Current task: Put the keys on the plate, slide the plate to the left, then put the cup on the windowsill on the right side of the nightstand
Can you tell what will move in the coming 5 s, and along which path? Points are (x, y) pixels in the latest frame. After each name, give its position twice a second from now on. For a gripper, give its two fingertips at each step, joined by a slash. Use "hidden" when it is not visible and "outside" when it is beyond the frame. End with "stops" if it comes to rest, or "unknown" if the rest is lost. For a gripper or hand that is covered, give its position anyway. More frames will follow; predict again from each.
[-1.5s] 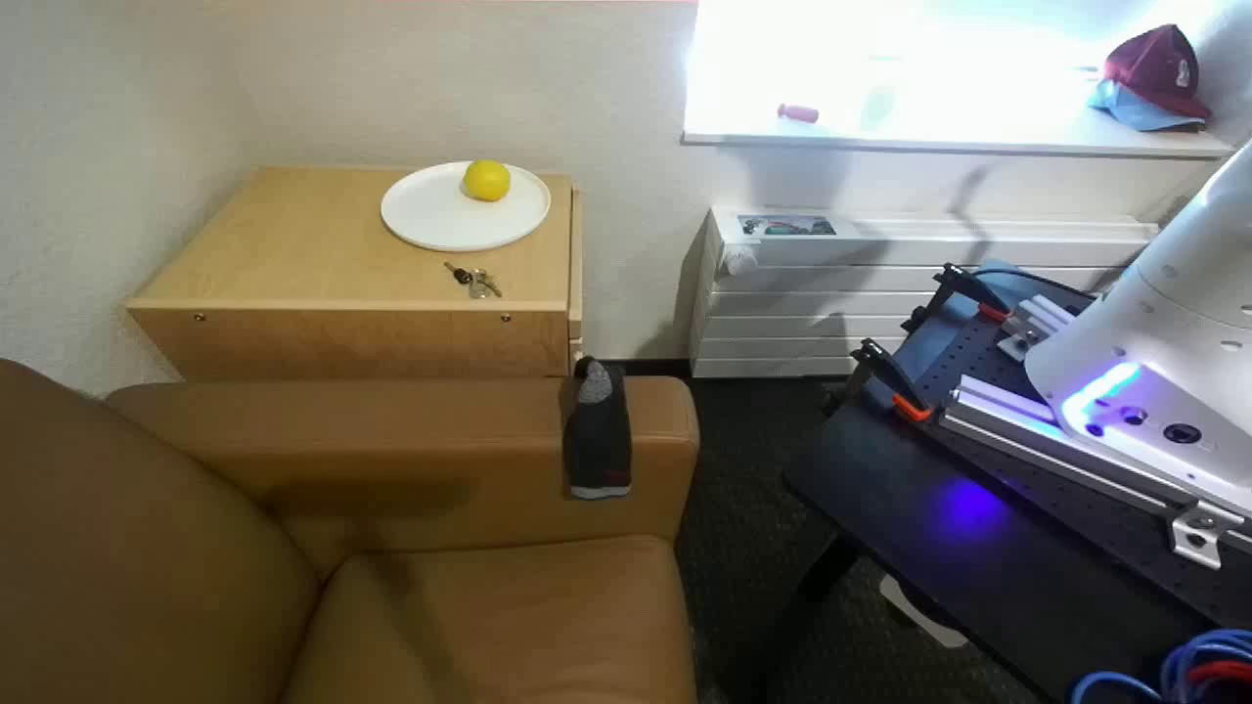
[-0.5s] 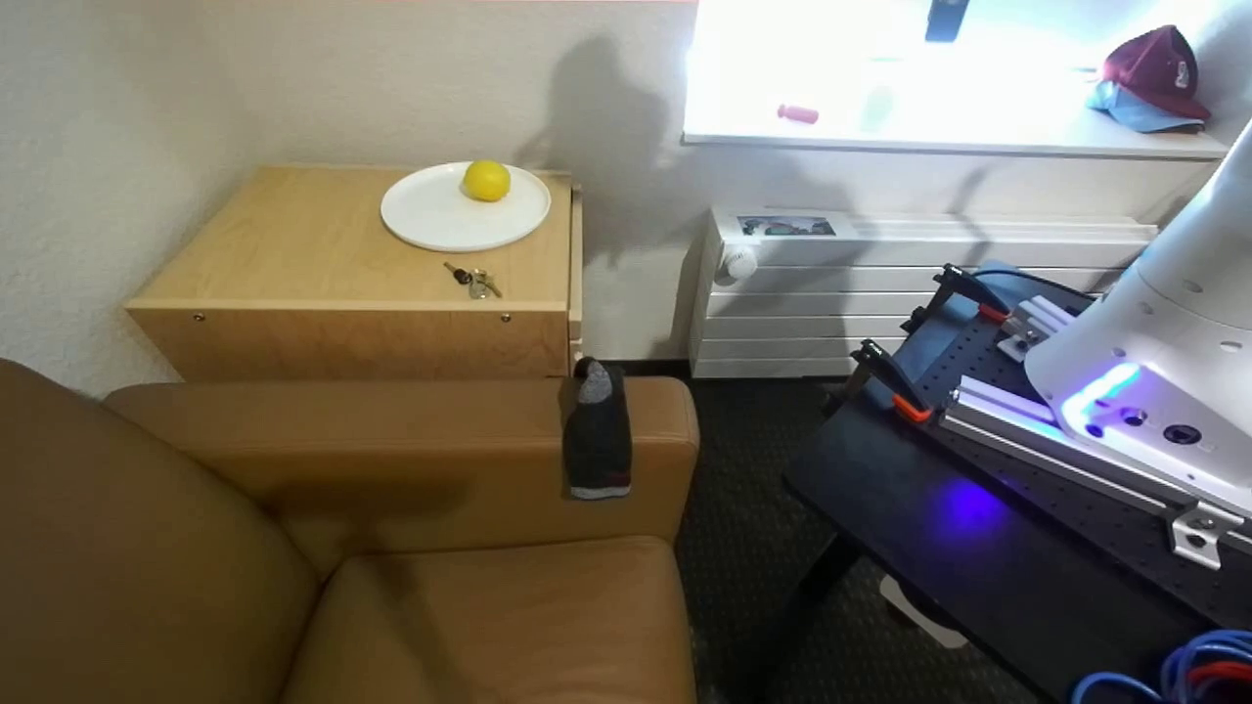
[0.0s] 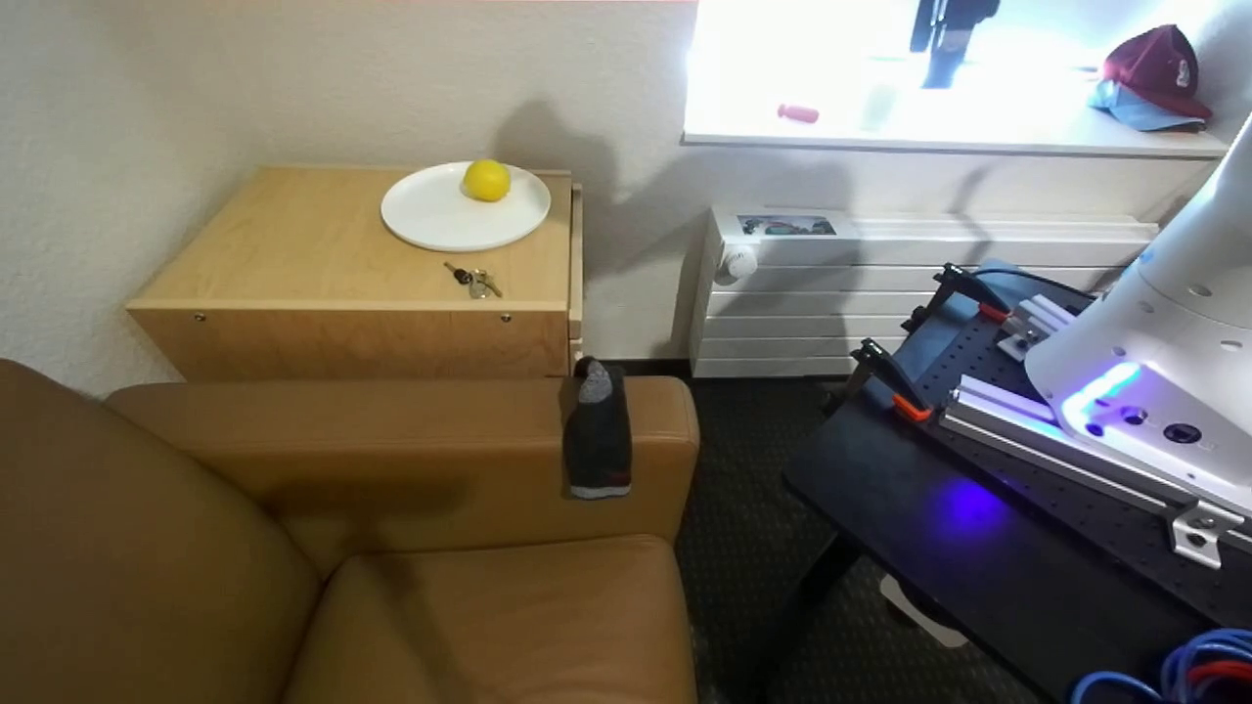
gripper: (915, 48)/(931, 82) (762, 174)/(745, 210) (704, 185)/(670, 219) (639, 237)/(576, 265) (525, 194)/(436, 196) (548, 204)/(471, 211) (499, 251)/(423, 251) (478, 237)/(401, 239) (492, 235)/(424, 238) (498, 251)/(430, 253) (499, 256)/(432, 258)

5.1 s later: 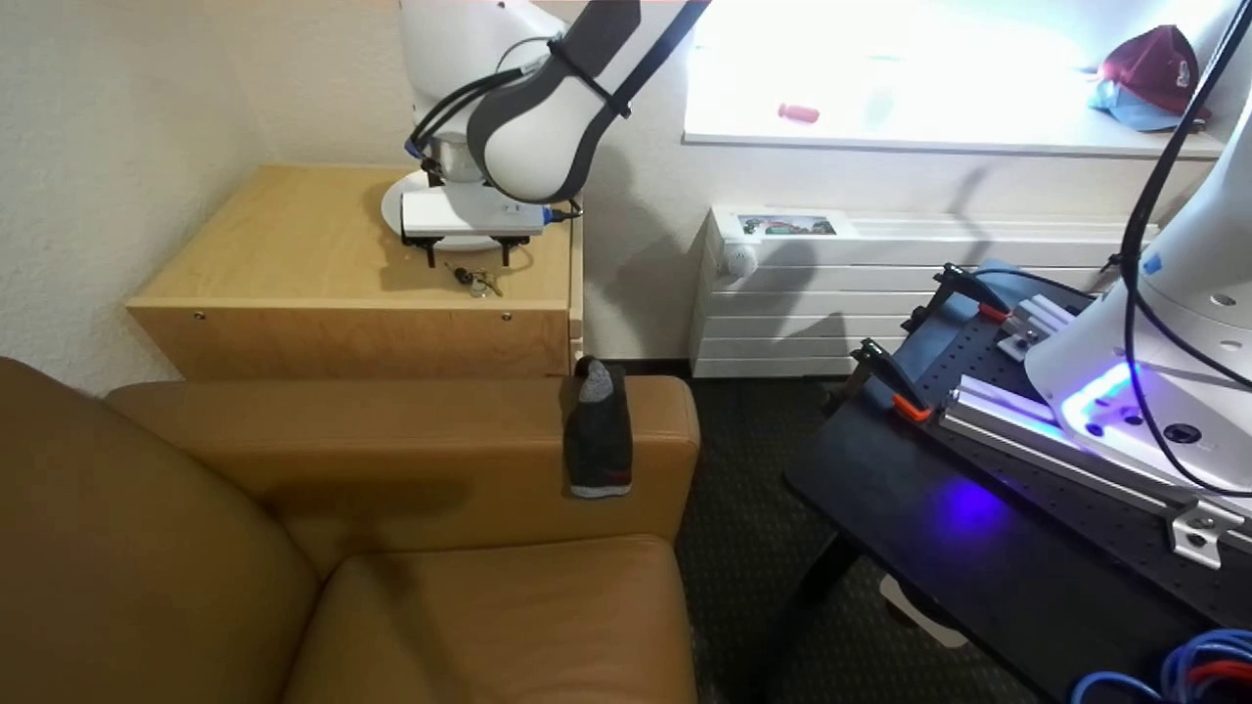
bunch of keys: (473, 280) (473, 280) (473, 280) (474, 280) (476, 283) (447, 283) (413, 289) stops
gripper: (501, 262)/(435, 264) (505, 273)/(441, 277) (505, 275)/(441, 276) (493, 273)/(452, 273) (469, 268)/(461, 268) (425, 251)/(424, 251) (381, 125)/(375, 123) (420, 194)/(371, 183) (450, 264)/(375, 253) (456, 285)/(384, 275) (446, 297)/(377, 279)

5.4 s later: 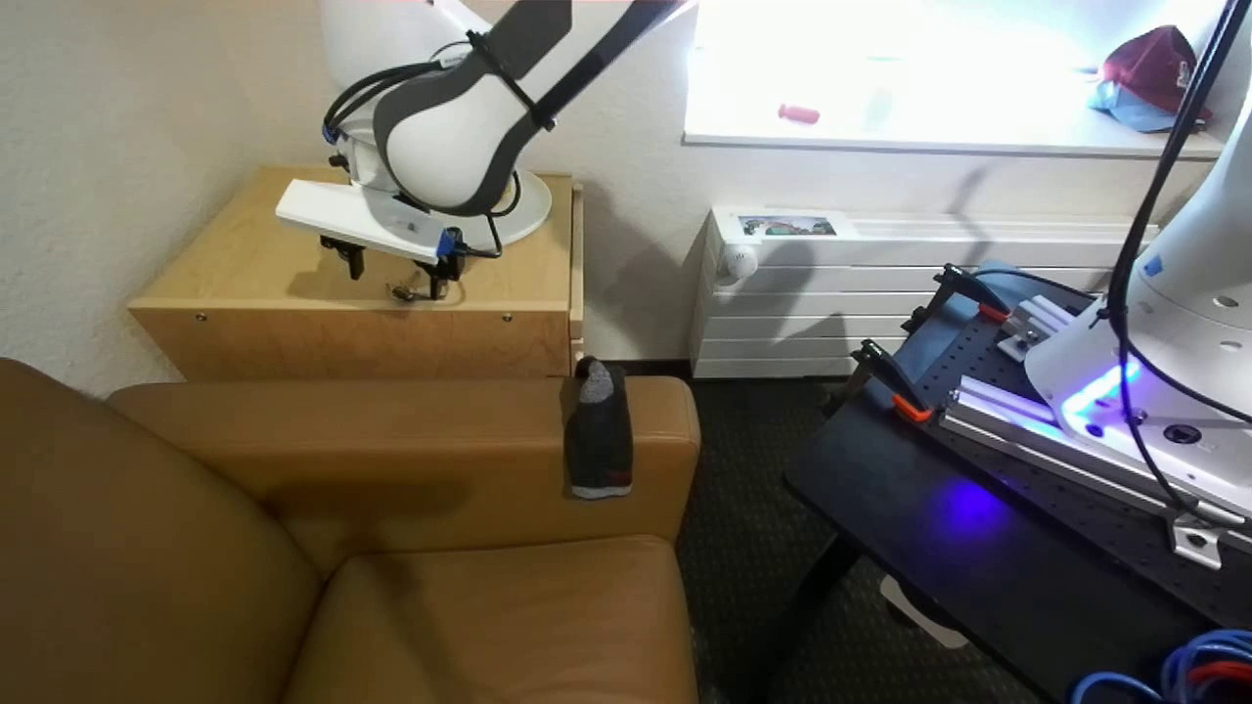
bunch of keys: (413, 289) (415, 290) (417, 291) (423, 292) (429, 293) (433, 289) (418, 229) (402, 168) (416, 180) (433, 197) (432, 208)
gripper: (432, 292)/(360, 275) (464, 280)/(396, 277) (462, 278)/(395, 282) (449, 282)/(389, 288) (433, 278)/(405, 281) (428, 278)/(427, 278) (415, 246)/(413, 245) (413, 144)/(412, 143) (456, 134)/(455, 133) (465, 178)/(464, 177) (452, 193)/(451, 193)

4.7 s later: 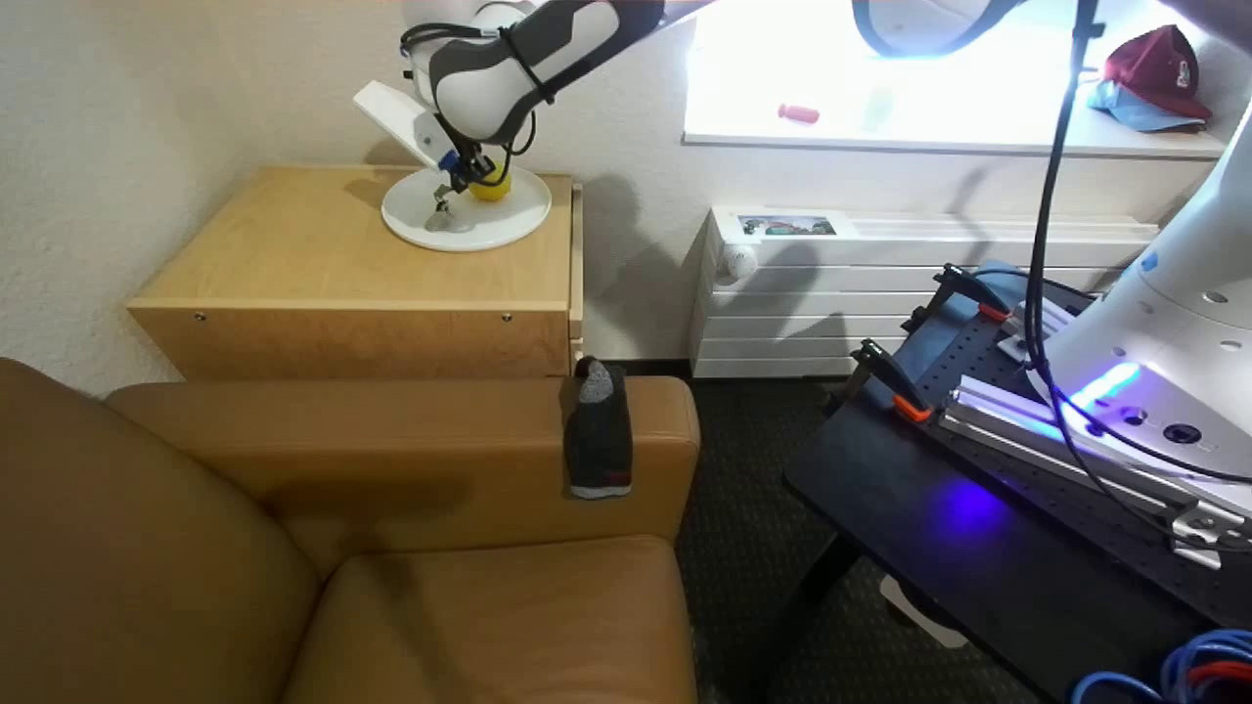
gripper: (459, 188)/(458, 188) (440, 190)/(439, 189) (438, 177)/(427, 165) (415, 158)/(379, 121) (482, 65)/(429, 35) outside outside (651, 52)/(595, 51) (562, 199)/(509, 185) (529, 227)/(487, 198) (522, 244)/(486, 216)

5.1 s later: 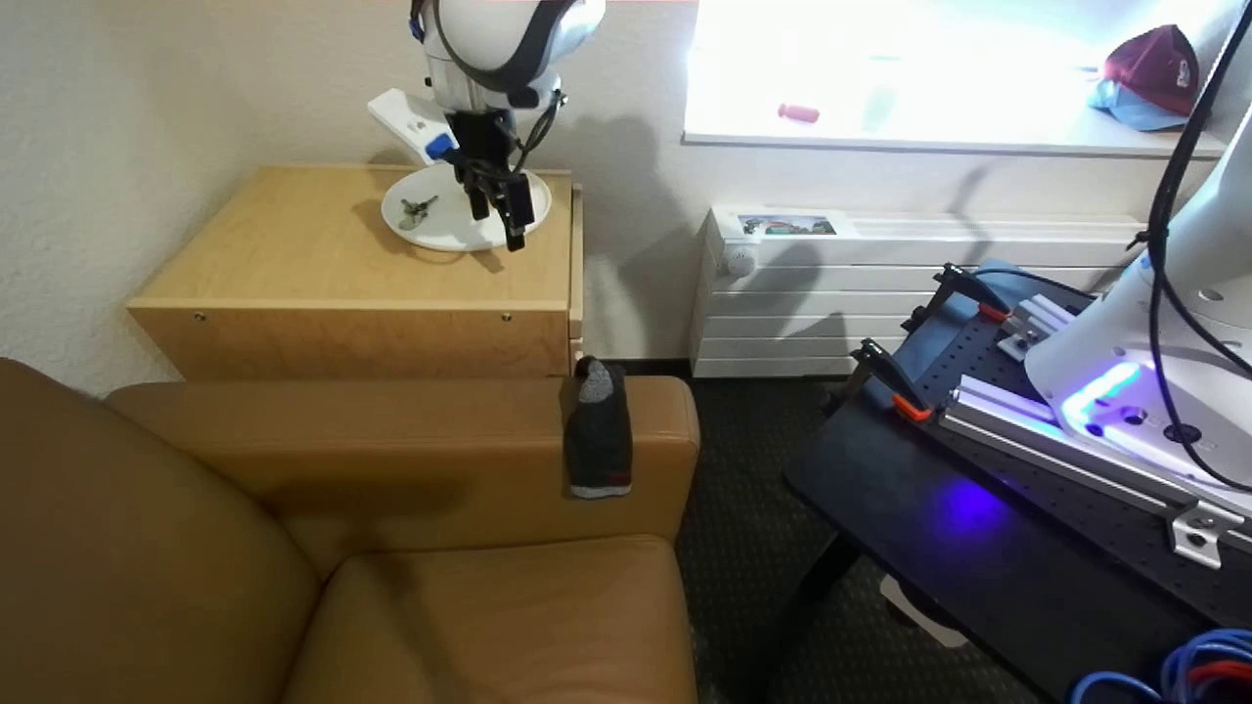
bunch of keys: (417, 211) (417, 211) (417, 211) (417, 211) (417, 214) (418, 225) (416, 244) (415, 256) stops
white plate: (466, 205) (466, 205) (466, 205) (466, 205) (466, 208) (468, 218) (470, 235) stops
yellow lemon: hidden (487, 180) (487, 180) (487, 180) (488, 182) (490, 191) (493, 207) stops
gripper: (515, 248)/(481, 219) (480, 266)/(460, 233) (471, 277)/(456, 243) (482, 276)/(468, 241) (484, 279)/(471, 245) (499, 290)/(484, 261) (505, 308)/(484, 285) (509, 317)/(482, 294) (477, 266)/(447, 241) (527, 114)/(491, 96) (641, 4)/outside

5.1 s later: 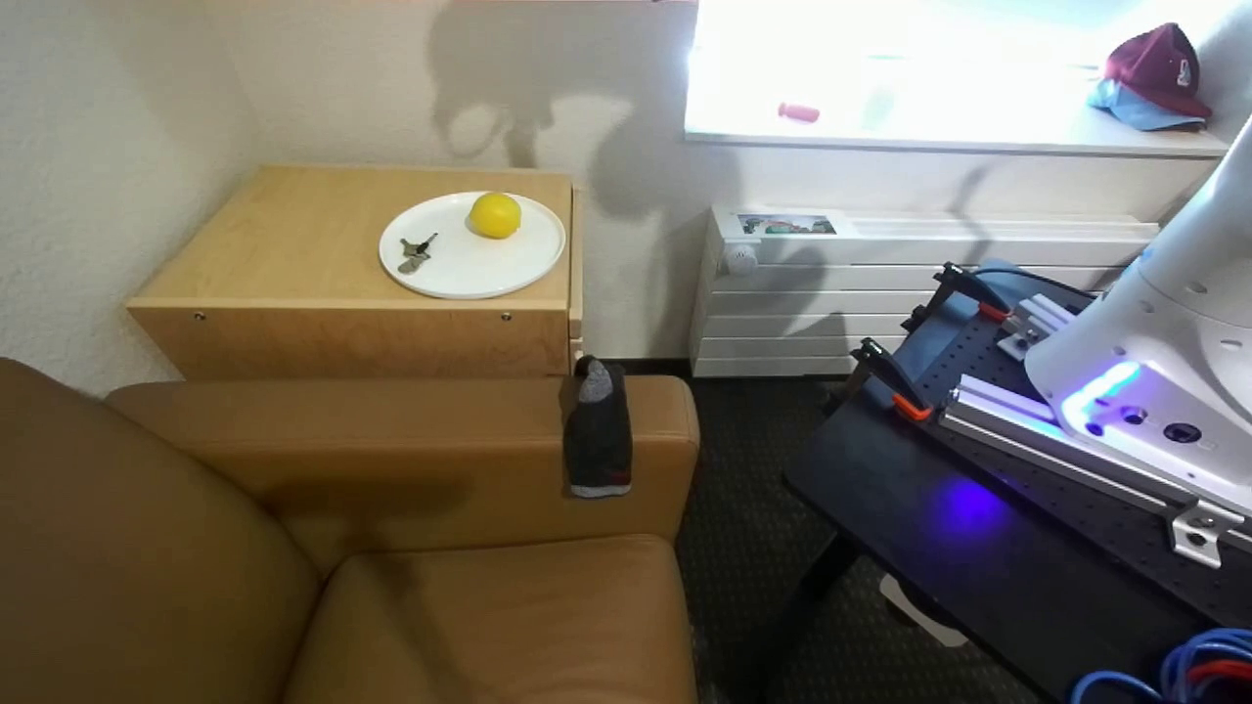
gripper: outside (758, 7)/outside (767, 19)/(772, 2) (844, 24)/(867, 11) (869, 39)/(901, 33) (886, 43)/(927, 42) (910, 52)/(956, 58) (910, 60)/(957, 68) (925, 77)/(970, 91) (923, 66)/(968, 82) (932, 70)/(977, 85)

